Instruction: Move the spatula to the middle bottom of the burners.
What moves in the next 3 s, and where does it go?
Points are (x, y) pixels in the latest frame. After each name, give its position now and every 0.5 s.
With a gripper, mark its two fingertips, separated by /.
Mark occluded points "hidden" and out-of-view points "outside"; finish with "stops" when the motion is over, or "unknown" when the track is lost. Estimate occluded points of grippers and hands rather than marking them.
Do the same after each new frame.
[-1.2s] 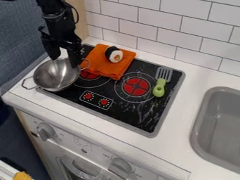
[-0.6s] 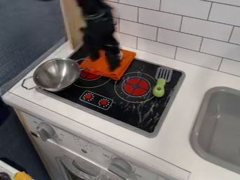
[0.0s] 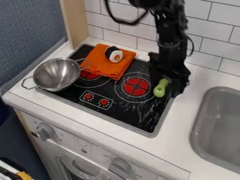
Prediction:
green and gray spatula: (164, 82) (165, 79) (145, 77) (125, 75) (105, 73) (96, 86) (93, 97)
black robot gripper: (155, 87)/(174, 97) (156, 80)/(170, 89) (136, 79)/(148, 87) (116, 78)/(126, 85) (96, 77)/(104, 83) (87, 89)/(94, 97) (85, 98)/(93, 108)

